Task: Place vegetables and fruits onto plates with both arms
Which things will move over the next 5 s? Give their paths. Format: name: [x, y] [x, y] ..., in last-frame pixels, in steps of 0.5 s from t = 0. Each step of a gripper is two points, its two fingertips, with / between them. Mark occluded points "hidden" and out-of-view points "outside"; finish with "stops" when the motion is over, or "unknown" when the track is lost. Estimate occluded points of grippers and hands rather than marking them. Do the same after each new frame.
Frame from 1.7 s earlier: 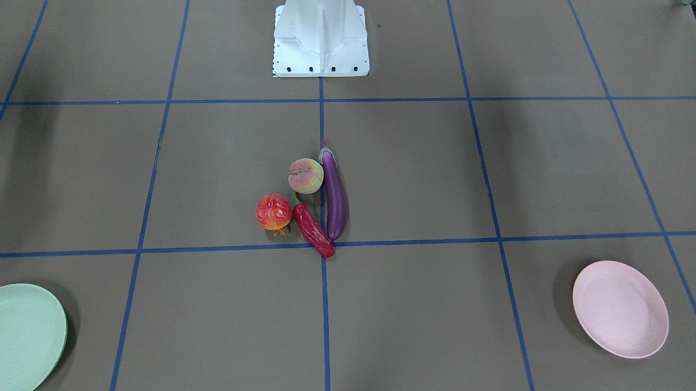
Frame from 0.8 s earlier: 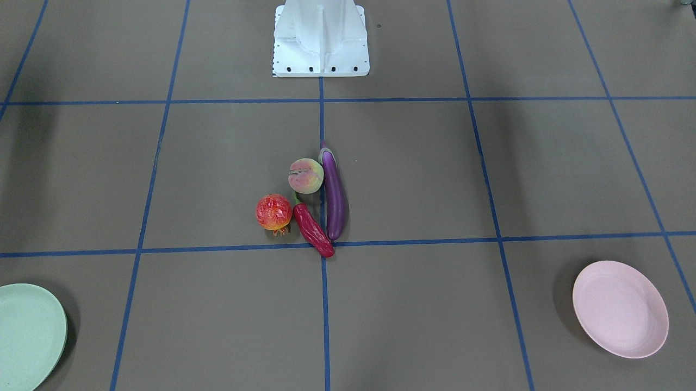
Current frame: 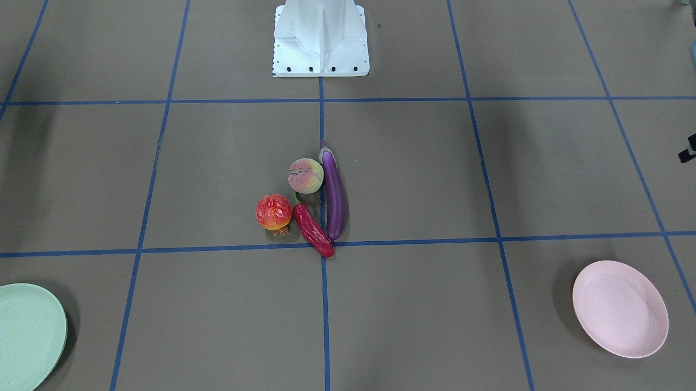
purple eggplant: [334, 193] [334, 193] [334, 193] [334, 193] [334, 193] [334, 193] [336, 197] [359, 209] [471, 247] [583, 284] [614, 290]
robot's left gripper: outside/[678, 161] [627, 185]/[593, 180] [521, 187]/[489, 183] [432, 185]/[397, 183] [370, 199]/[333, 197] [349, 199]/[315, 197] [344, 203]/[321, 202] [359, 218]/[344, 218] [466, 256]/[451, 259] [593, 292]/[577, 296] [658, 301]/[641, 306]
robot's right gripper: outside outside [1, 158]/outside [17, 162]/outside [24, 164]/outside [28, 168]/outside [29, 172]/outside [36, 181]/outside [105, 194]/[64, 204] [186, 184]/[147, 191] [253, 183]/[213, 188]

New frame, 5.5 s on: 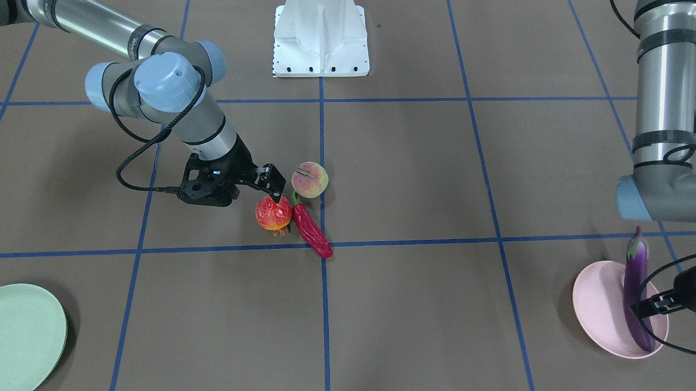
red pomegranate: [274, 213] [274, 213] [274, 213] [270, 215] [260, 223] [241, 234] [116, 293] hidden hidden hidden hidden
robot's left gripper: [677, 301]/[635, 313] [675, 303]/[632, 314] [674, 304]/[632, 315] [673, 305]/[630, 315] [651, 306]/[608, 317] [551, 283]/[513, 297] [415, 227]/[381, 243] [349, 205]/[314, 221] [327, 202]/[293, 218] [317, 209]/[283, 226] [316, 224]/[287, 237]
robot's right gripper: [277, 198]/[239, 196] [287, 202]/[250, 198] [289, 207]/[253, 202] [293, 214]/[257, 208] [290, 216]/[255, 210] [263, 236]/[231, 229] [148, 294]/[113, 283] [16, 338]/outside outside outside [17, 324]/outside

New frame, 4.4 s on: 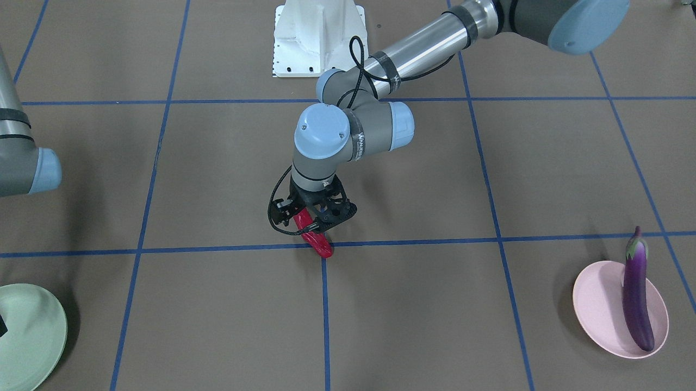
red chili pepper: [312, 229] [308, 235] [304, 241] [380, 264] [487, 294] [559, 311] [589, 313] [613, 314] stops
robot's left gripper: [319, 206]/[285, 222] [318, 220]/[285, 236] [302, 234]/[289, 240] [334, 259]/[320, 265] [470, 296]/[456, 300] [583, 312]/[568, 316] [631, 310]/[611, 314] [646, 301]/[602, 308] [628, 287]/[585, 292] [624, 265]/[583, 269] [632, 220]/[591, 223]
robot's right gripper: outside [9, 332]/outside [44, 297]/[1, 285] [140, 241]/[103, 233] [249, 187]/[217, 180] [298, 168]/[268, 158] [303, 166]/[273, 156] [313, 170]/[284, 158] [318, 181]/[289, 168] [320, 186]/[291, 173] [321, 190]/[293, 176]

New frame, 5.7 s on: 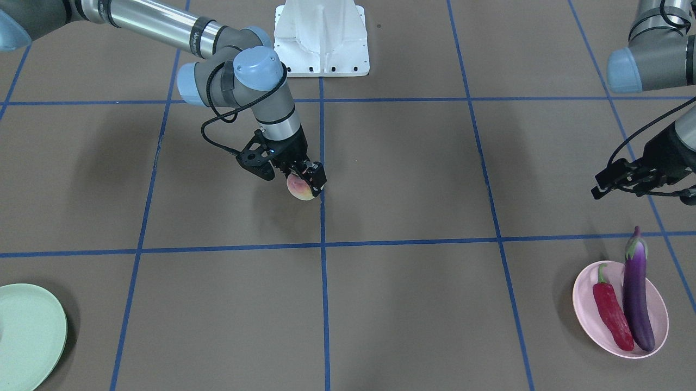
pink-green peach: [304, 182] [180, 246] [67, 295] [2, 318] [6, 322] [8, 321] stops
robot's left gripper: [633, 194]/[594, 196] [634, 194]/[595, 196] [632, 194]/[593, 197] [630, 196]/[591, 199] [631, 196]/[592, 198] [654, 196]/[612, 195] [688, 192]/[644, 188] outside/[687, 169] outside outside outside
robot's right gripper: [314, 196]/[291, 185] [214, 251]/[188, 238] [49, 326]/[16, 308] [10, 336]/outside [49, 311]/[10, 292] [30, 268]/outside outside outside outside outside outside

